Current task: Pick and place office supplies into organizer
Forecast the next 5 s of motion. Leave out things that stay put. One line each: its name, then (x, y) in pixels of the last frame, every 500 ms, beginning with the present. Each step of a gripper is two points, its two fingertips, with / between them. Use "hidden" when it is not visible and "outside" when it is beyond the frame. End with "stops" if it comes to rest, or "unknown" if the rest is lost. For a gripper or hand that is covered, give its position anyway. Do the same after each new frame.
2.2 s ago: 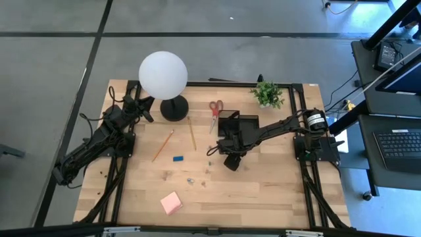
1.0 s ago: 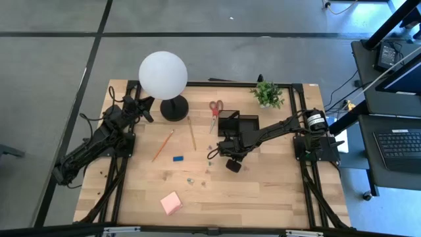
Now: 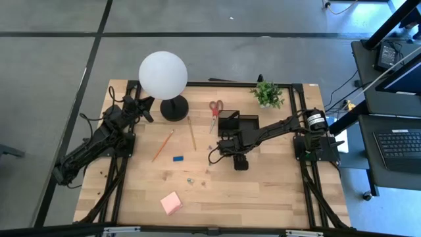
robot's right gripper: (239, 158)/(238, 150) (236, 161)/(236, 154) (234, 160)/(236, 154) (233, 160)/(237, 155) (234, 162)/(239, 158) (232, 160)/(237, 157) (232, 160)/(238, 157) (235, 158)/(237, 157) (235, 158)/(237, 156) (229, 153)/(231, 151) (230, 133)/(232, 131)

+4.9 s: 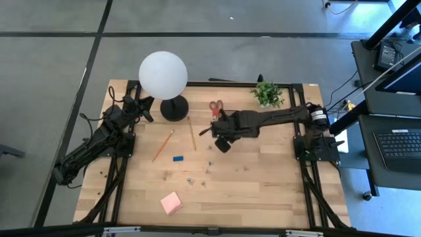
robot's right gripper: (229, 135)/(231, 133) (229, 131)/(231, 130) (230, 132)/(232, 130) (227, 132)/(229, 130) (225, 132)/(229, 129) (240, 144)/(240, 139) (246, 166)/(245, 160) (246, 173)/(247, 167) stops

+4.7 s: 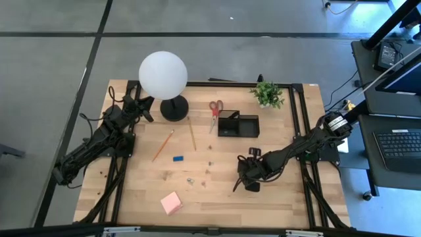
robot's right gripper: (245, 173)/(246, 168) (245, 175)/(246, 166) (245, 176)/(246, 165) (245, 175)/(246, 165) (245, 174)/(245, 167) (245, 174)/(246, 168) (246, 172)/(246, 169) (245, 167)/(246, 165) (229, 138)/(230, 135) (225, 128)/(226, 125) (224, 132)/(225, 129)

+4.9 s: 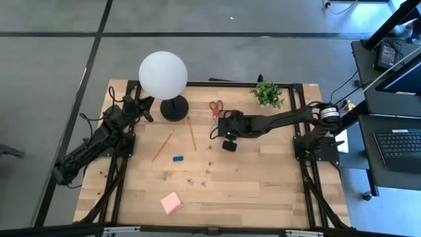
robot's right gripper: (224, 131)/(224, 128) (224, 132)/(225, 129) (221, 133)/(223, 128) (211, 143)/(210, 138) (206, 141)/(205, 136) (205, 144)/(204, 138) (206, 148)/(203, 138) (209, 152)/(206, 144) (211, 152)/(207, 145) (212, 151)/(209, 144) (214, 152)/(211, 145)

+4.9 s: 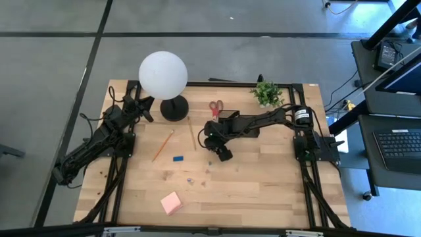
robot's right gripper: (214, 152)/(210, 145) (212, 151)/(210, 147) (211, 151)/(210, 148) (210, 151)/(210, 149) (211, 140)/(211, 138) (226, 133)/(225, 130) (226, 130)/(226, 128) (226, 130)/(226, 128) (226, 131)/(226, 127) (217, 142)/(216, 137) (207, 158)/(206, 153)

